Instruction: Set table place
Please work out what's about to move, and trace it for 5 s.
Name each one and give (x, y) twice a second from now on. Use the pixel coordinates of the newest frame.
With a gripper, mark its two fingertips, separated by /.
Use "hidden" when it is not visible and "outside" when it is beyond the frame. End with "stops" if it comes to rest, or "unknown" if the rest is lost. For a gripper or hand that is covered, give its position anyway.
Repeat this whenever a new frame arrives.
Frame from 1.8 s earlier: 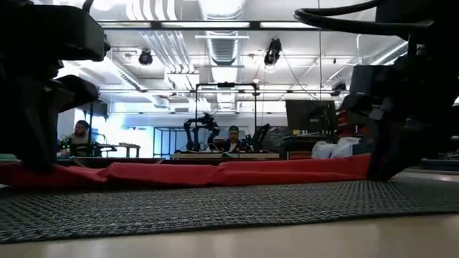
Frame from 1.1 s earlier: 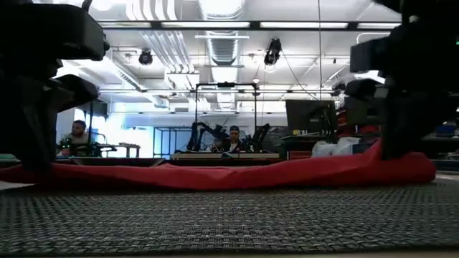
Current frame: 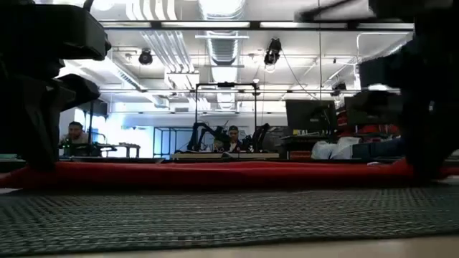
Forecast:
red cloth napkin: (233, 176) (238, 182) (243, 188) (247, 189) (249, 188) (251, 188) (247, 184) (249, 163) (265, 148) (273, 164) (273, 171)
dark woven placemat: (226, 211) (226, 211) (226, 211) (226, 211) (228, 207) (231, 204) (234, 204) stops
left gripper: (47, 173)/(54, 169) (26, 174)/(29, 167) (4, 175)/(5, 165) (0, 173)/(11, 159) (4, 190)/(23, 180) (4, 199)/(17, 193) (0, 169)/(0, 166) (35, 126)/(38, 123) (97, 120)/(104, 117) (123, 146)/(128, 144) (130, 153)/(138, 150)
right gripper: (426, 183)/(416, 177) outside outside outside outside outside outside outside outside (441, 153)/(434, 150) (427, 158)/(420, 155)

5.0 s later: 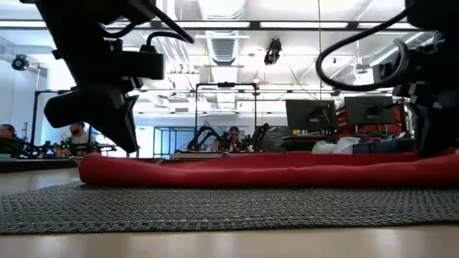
left gripper: (130, 153)/(138, 150) (160, 122)/(164, 118) (164, 173)/(169, 171) (158, 175)/(163, 173) (160, 175)/(165, 173) (162, 175)/(167, 173) (164, 174)/(169, 173) (166, 174)/(171, 173) (164, 174)/(169, 172) (161, 173)/(167, 171) (168, 162)/(174, 160)
right gripper: (427, 158)/(420, 155) (400, 116)/(385, 113) (328, 152)/(322, 150) (367, 161)/(359, 160) (340, 164)/(332, 162) (348, 158)/(340, 156) (364, 151)/(357, 148) (381, 143)/(374, 140) (391, 146)/(384, 143) (401, 149)/(394, 146) (421, 148)/(414, 146)

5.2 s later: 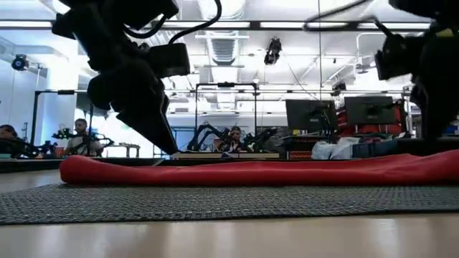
red cloth napkin: (267, 173) (267, 173) (267, 173) (267, 173) (267, 173) (262, 172) (265, 170) (267, 164) (264, 156) (252, 151) (228, 151)
left gripper: (174, 156)/(179, 153) (184, 147)/(189, 144) (214, 130)/(219, 127) (209, 140)/(224, 138) (210, 145)/(215, 143) (213, 144)/(218, 141) (219, 153)/(225, 150) (218, 151)/(224, 148) (212, 137)/(217, 133) (197, 138)/(202, 134) (169, 161)/(175, 158)
right gripper: (432, 147)/(425, 145) (452, 156)/(443, 153) (456, 159)/(446, 156) (458, 162)/(458, 154) (458, 168)/(458, 158) (425, 166)/(419, 160) (413, 157)/(406, 152) (386, 129)/(380, 125) (340, 93)/(335, 89) (291, 73)/(286, 70) (237, 79)/(232, 75)

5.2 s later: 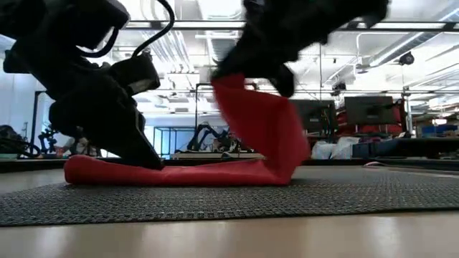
red cloth napkin: (219, 151) (202, 154) (186, 157) (179, 157) (175, 157) (168, 160) (168, 160) (168, 161) (168, 161) (161, 158) (156, 159)
left gripper: (158, 170)/(164, 168) (121, 170)/(128, 167) (93, 170)/(100, 167) (95, 156)/(102, 154) (101, 109)/(107, 106) (146, 114)/(151, 111) (129, 112)/(137, 109) (103, 138)/(117, 133) (118, 153)/(123, 145) (123, 125)/(128, 120) (101, 131)/(108, 129)
right gripper: (215, 81)/(211, 77) (171, 99)/(166, 95) (130, 114)/(125, 111) (110, 118)/(112, 117) (124, 104)/(143, 112) (204, 114)/(199, 110) (212, 113)/(206, 101) (217, 133)/(211, 125) (224, 144)/(219, 138) (291, 183)/(283, 179) (286, 169)/(277, 165)

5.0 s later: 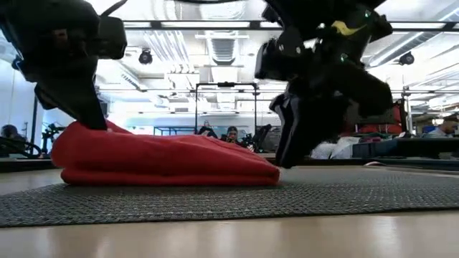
red cloth napkin: (156, 159) (156, 160) (156, 164) (155, 161) (155, 163) (155, 164) (157, 144) (158, 136) (158, 135) (161, 136) (164, 137)
left gripper: (101, 131)/(108, 129) (96, 110)/(105, 115) (56, 166)/(65, 162) (99, 124)/(107, 118) (95, 134)/(104, 123) (92, 144)/(100, 128) (136, 96)/(142, 86) (160, 77)/(165, 71) (159, 79)/(164, 73) (151, 87)/(156, 80) (146, 95)/(151, 88)
right gripper: (286, 169)/(277, 165) (233, 125)/(229, 120) (260, 173)/(250, 170) (222, 123)/(217, 118) (231, 113)/(226, 109) (241, 104)/(236, 101) (218, 87)/(214, 83) (206, 101)/(201, 97) (204, 121)/(198, 116) (212, 126)/(204, 117) (213, 117)/(204, 107)

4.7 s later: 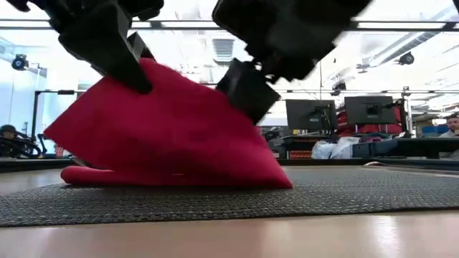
red cloth napkin: (164, 137) (164, 137) (164, 136) (165, 136) (194, 106) (212, 138) (209, 140) (209, 145) (210, 148) (212, 140) (220, 101)
left gripper: (146, 93)/(151, 86) (146, 96)/(152, 89) (146, 98)/(152, 92) (146, 101)/(152, 95) (176, 48)/(181, 42) (171, 72)/(176, 69) (203, 66)/(204, 80) (190, 93)/(201, 97) (183, 111)/(200, 108) (183, 113)/(201, 109) outside
right gripper: (219, 127)/(209, 116) (209, 110)/(200, 101) (200, 94)/(192, 86) (191, 77)/(184, 71) (266, 30)/(260, 25) (316, 110)/(308, 105) (298, 111)/(290, 105) (297, 111)/(290, 105) (296, 110)/(289, 104) (296, 110)/(288, 104) outside

